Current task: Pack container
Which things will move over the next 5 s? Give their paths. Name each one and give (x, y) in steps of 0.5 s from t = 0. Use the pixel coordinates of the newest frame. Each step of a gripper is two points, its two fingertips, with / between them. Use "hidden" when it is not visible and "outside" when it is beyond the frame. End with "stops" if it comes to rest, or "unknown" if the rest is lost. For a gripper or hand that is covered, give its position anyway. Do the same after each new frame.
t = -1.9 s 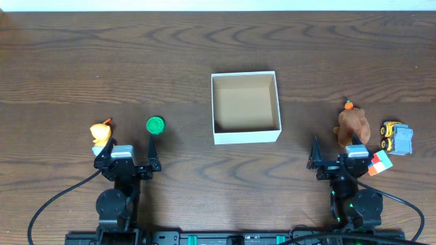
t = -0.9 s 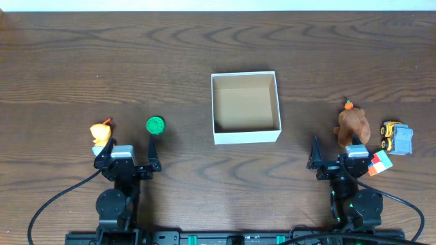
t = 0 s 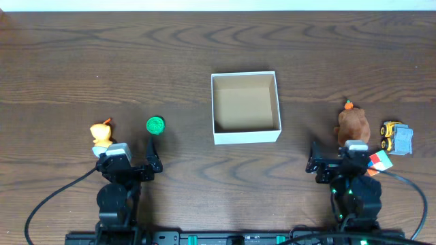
yellow and grey toy truck: (397, 138) (397, 138) (397, 138) (397, 138) (397, 138) (397, 138) (396, 138) (394, 137) (395, 136) (394, 134) (357, 93)
left gripper: (110, 144)/(150, 137) (100, 140)/(141, 133) stops
right gripper: (313, 142)/(354, 140) (353, 138)/(391, 150) (381, 114)/(420, 120) (392, 113)/(429, 117) (391, 123)/(427, 128) (385, 129)/(421, 133) (390, 130)/(414, 135) (390, 130)/(410, 135) (391, 129)/(411, 133) (392, 126)/(410, 132) (353, 94)/(374, 97)

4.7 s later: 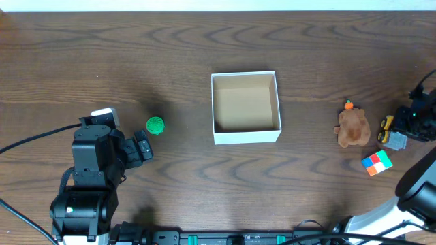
yellow and grey toy truck: (394, 133) (333, 66) (262, 95) (259, 100) (258, 103) hidden hidden hidden hidden hidden hidden
right gripper: (392, 125)/(410, 131) (328, 73)/(350, 75) (251, 95)/(272, 96) (248, 98)/(268, 101) (244, 98)/(271, 100) (230, 108)/(257, 102) (222, 115)/(248, 105) (229, 115)/(250, 108) (237, 117)/(255, 111) stops

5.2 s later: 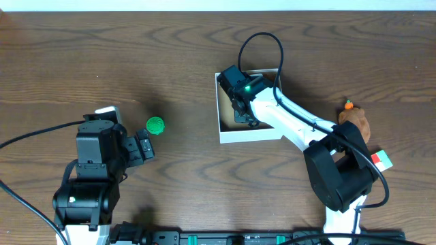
brown capybara plush: (352, 126) (352, 126) (352, 126) (352, 126) (350, 127) (334, 105) (299, 74) (267, 84) (236, 95) stops
right gripper: (239, 115)/(258, 110) (267, 90)/(297, 87) (294, 65)/(337, 65) (326, 105)/(367, 106) (339, 119)/(363, 120) (327, 99)/(345, 101) (293, 74)/(312, 76) (260, 85)/(278, 86) (227, 96)/(245, 97) (223, 95)/(249, 96) (238, 92)/(268, 94)

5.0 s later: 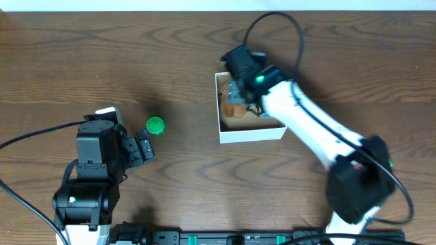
multicoloured puzzle cube: (377, 163) (377, 163) (377, 163) (377, 163) (377, 163) (375, 161) (369, 153) (363, 144) hidden hidden hidden
right gripper: (230, 91)/(260, 92) (353, 106)/(383, 127) (370, 128)/(396, 158) (365, 145)/(386, 177) (366, 149)/(384, 176) (366, 150)/(380, 172) (361, 141)/(375, 163) (356, 133)/(370, 154) (285, 115)/(306, 120) (258, 115)/(278, 116) (255, 121)/(274, 123)

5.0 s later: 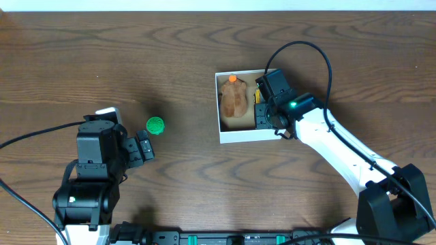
yellow duck toy with blue base: hidden hidden hidden hidden (102, 138) (102, 138) (105, 139) (106, 136) (161, 78) (246, 108) (252, 118)
left gripper: (102, 137)/(144, 129) (102, 137)/(144, 129) (102, 137)/(144, 129) (99, 140)/(142, 133) (72, 136)/(106, 118) (84, 137)/(119, 126) (93, 138)/(116, 132) (94, 135)/(114, 129) (145, 79)/(164, 86) (237, 101)/(249, 116) (244, 111)/(258, 125)
right gripper: (255, 121)/(274, 123) (253, 118)/(276, 121) (251, 112)/(279, 116) (313, 71)/(352, 86) (333, 106)/(366, 125) stops

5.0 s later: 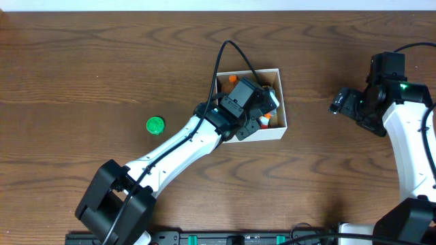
left gripper: (244, 111)/(258, 125) (233, 106)/(253, 125) (189, 98)/(217, 112) (129, 102)/(168, 101) (134, 117)/(173, 115) (136, 121)/(174, 118) (139, 123)/(172, 121) (145, 125)/(166, 122) (146, 125)/(165, 122) (151, 120)/(169, 119) (170, 97)/(189, 101)

